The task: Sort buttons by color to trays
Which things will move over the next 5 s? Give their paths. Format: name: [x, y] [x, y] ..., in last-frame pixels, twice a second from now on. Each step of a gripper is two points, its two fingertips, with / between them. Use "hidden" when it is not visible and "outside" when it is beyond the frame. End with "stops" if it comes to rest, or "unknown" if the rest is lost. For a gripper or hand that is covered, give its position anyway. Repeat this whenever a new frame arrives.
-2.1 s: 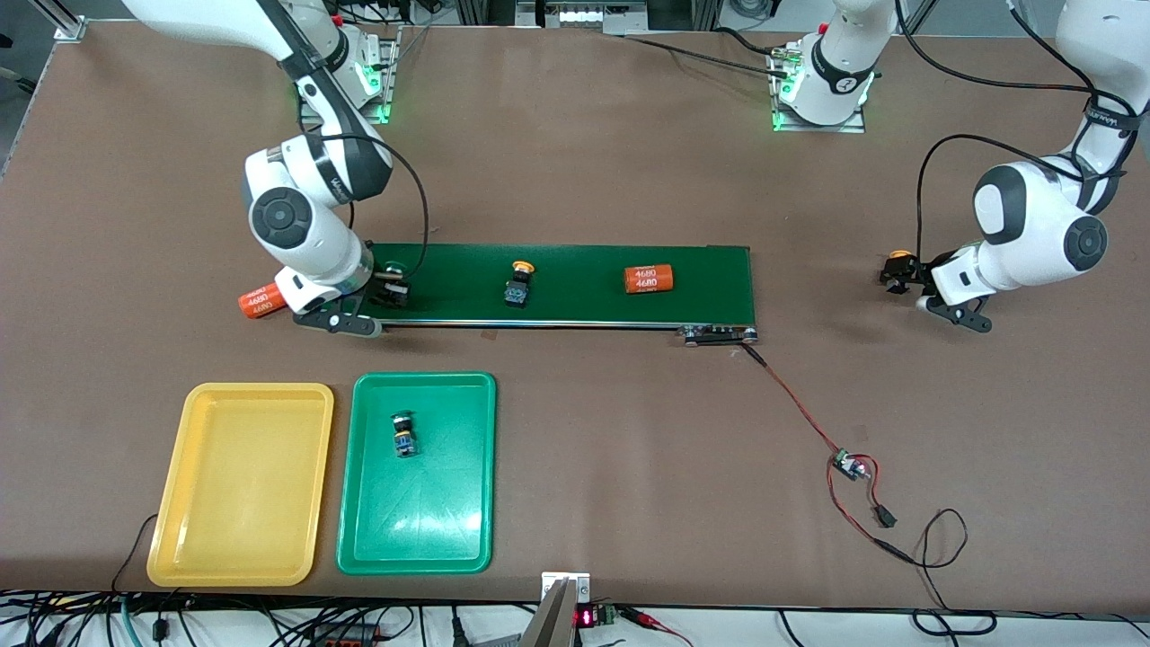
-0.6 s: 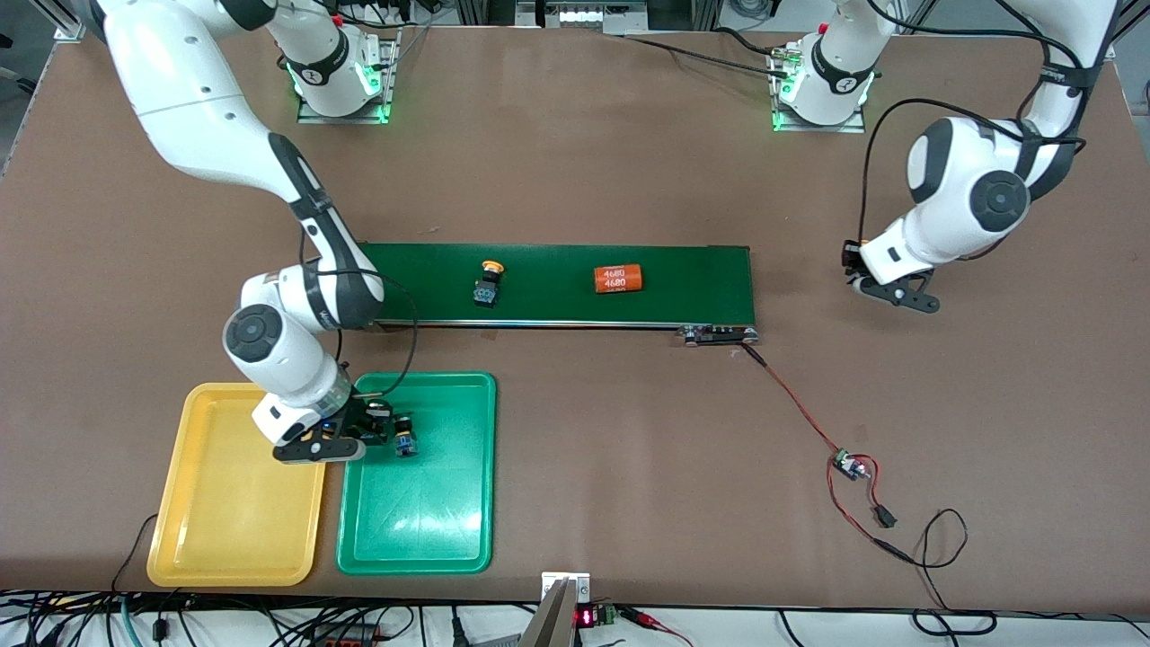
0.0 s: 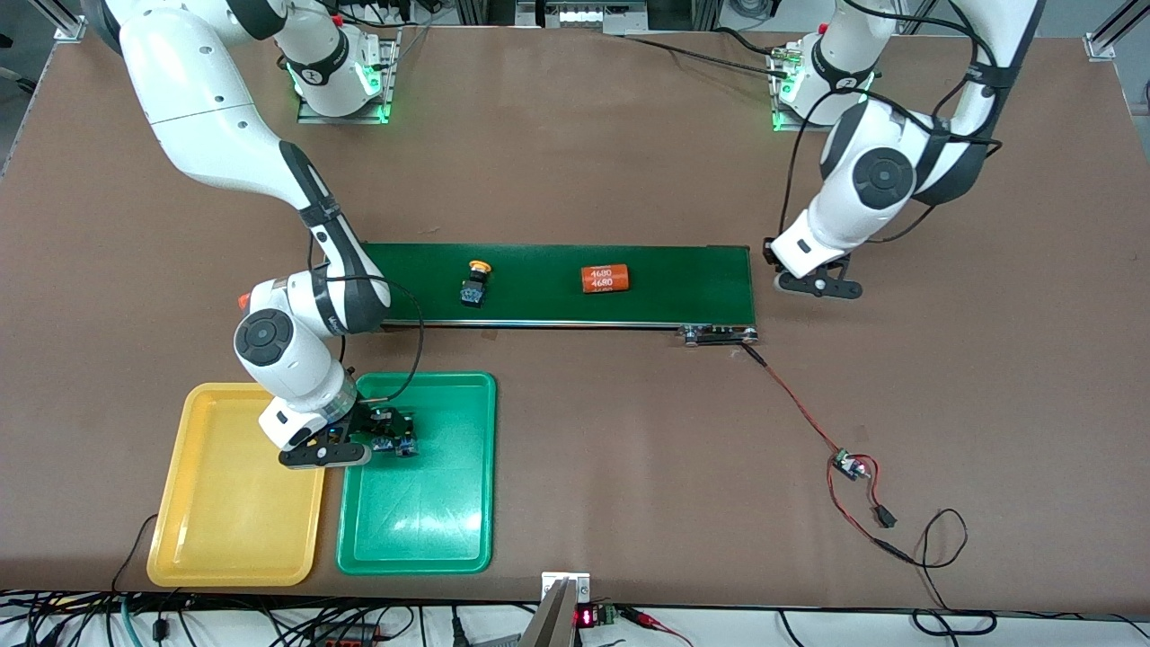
yellow-capped push button: [474, 284] [464, 284] [453, 284] [442, 284] [431, 284] [419, 284] [408, 283] [395, 282] [383, 282] [364, 292] [307, 340]
yellow-capped push button: hidden hidden hidden hidden hidden [701, 279] [694, 279] [684, 280] [672, 280] [661, 280] [650, 280]
orange cylinder with white lettering: [606, 279] [594, 279] [583, 279] [572, 279] [560, 279] [548, 279] [536, 279] [525, 279] [514, 279] [503, 279] [491, 278]
robot's left gripper: [778, 267]/[796, 270] [750, 273]/[767, 274] [718, 275]/[735, 276] [703, 282]/[719, 284] [702, 289]/[719, 290] [695, 291]/[728, 294] [708, 286]/[762, 290] [858, 334]/[916, 325] [994, 285]/[1064, 281] [992, 266]/[1065, 266] [999, 264]/[1072, 263]
robot's right gripper: [349, 445]/[394, 442] [344, 425]/[394, 425] [310, 360]/[364, 365] [281, 314]/[333, 324] [319, 295]/[366, 306] [344, 283]/[389, 297] [353, 280]/[399, 291] [356, 281]/[402, 286] [363, 285]/[399, 288] [359, 295]/[379, 296] [301, 340]/[323, 341]

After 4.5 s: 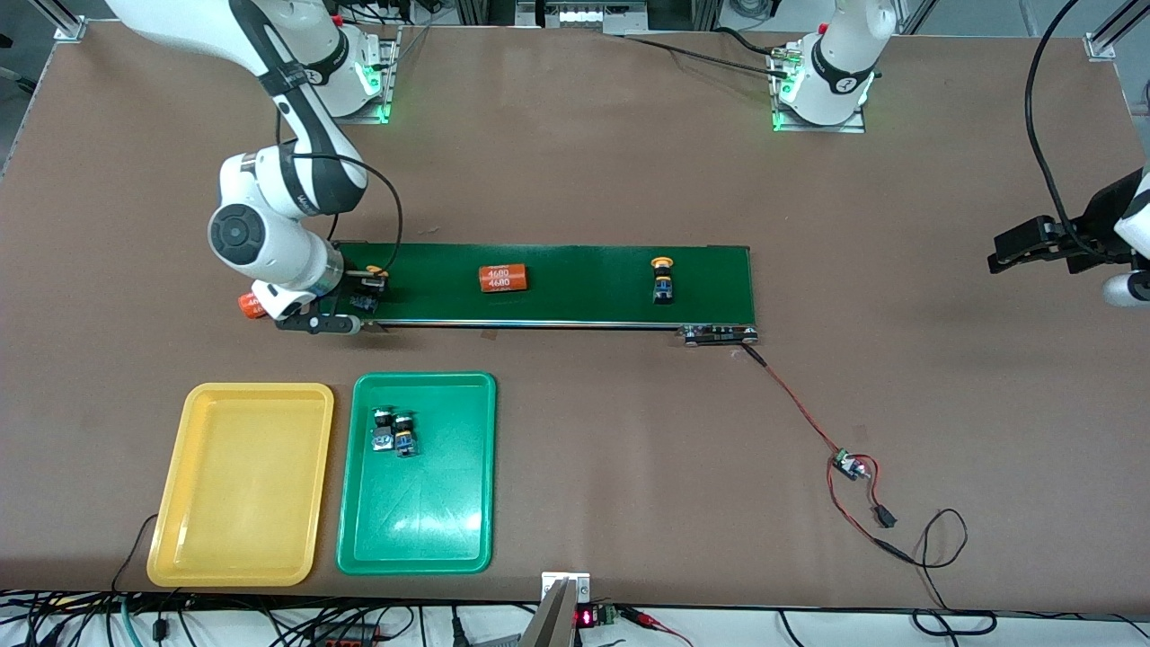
yellow-capped push button: [367, 289] [310, 338] [261, 385] [245, 426] [235, 453] stops
yellow-capped push button: [661, 280] [650, 280] [640, 280] [629, 280] [618, 280] [607, 280] [596, 280] [584, 280] [574, 280] [562, 279] [550, 279]
orange cylinder with white lettering: [503, 279] [491, 278] [480, 277] [469, 277] [458, 277] [447, 277] [436, 277] [426, 277] [414, 277] [402, 277] [391, 277]
robot's left gripper: [992, 266]/[1065, 267] [999, 264]/[1073, 263] [1009, 266]/[1084, 264] [1010, 264]/[1085, 262] [1015, 263]/[1090, 261] [1015, 263]/[1091, 260] [1009, 262]/[1085, 260] [1010, 257]/[1086, 256] stops
robot's right gripper: [360, 294]/[380, 295] [304, 338]/[327, 339] [241, 396]/[264, 397] [219, 452]/[242, 451] [211, 457]/[255, 454] [224, 440]/[276, 438] [247, 357]/[301, 355] [245, 299]/[298, 297] [252, 259]/[304, 257] [353, 229]/[406, 228] [401, 215]/[454, 216]

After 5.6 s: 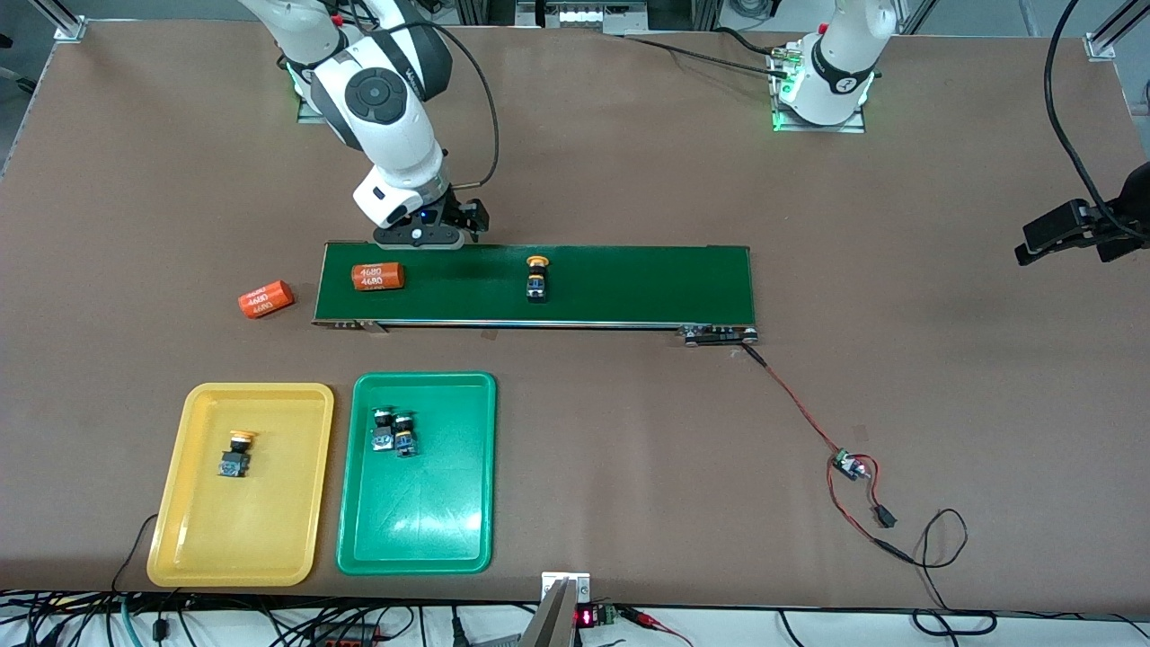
yellow-capped push button: [535, 279] [524, 279] [513, 279] [502, 279] [490, 279] [479, 278] [470, 275] [460, 276] [406, 303] [349, 349] [292, 395]
orange cylinder with white lettering: [377, 277] [365, 276] [354, 275] [343, 275] [332, 275] [320, 275] [303, 285] [286, 318] [287, 322] [293, 329] [298, 336]
robot's right gripper: [423, 238]/[473, 239] [439, 254]/[489, 256] [442, 264]/[491, 266] [441, 264]/[491, 267] [442, 266]/[491, 269] [448, 269]/[495, 272] [447, 282]/[484, 283] [457, 286]/[474, 287] [411, 319]/[429, 321] [315, 360]/[334, 361] [281, 399]/[299, 399]

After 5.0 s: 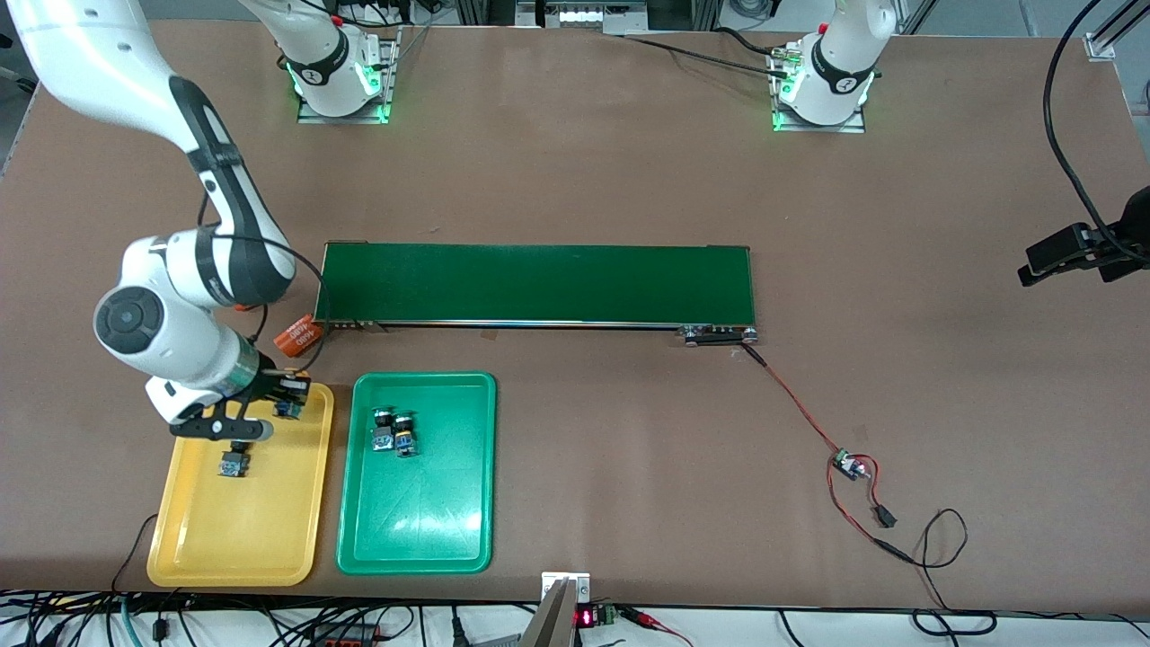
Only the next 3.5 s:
yellow-capped push button: [291, 395] [282, 420] [275, 431] stops
robot's left gripper: [1023, 279]/[1097, 275] [1013, 277]/[1087, 275] [1010, 274]/[1084, 272] [1010, 274]/[1084, 273] [1000, 272]/[1076, 274] [999, 257]/[1074, 260] stops
robot's right gripper: [281, 399]/[300, 400] [277, 427]/[295, 428] [260, 439]/[278, 440] [259, 440]/[293, 442] [224, 423]/[277, 426] [163, 336]/[225, 343] [128, 242]/[197, 247] [78, 165]/[152, 175]

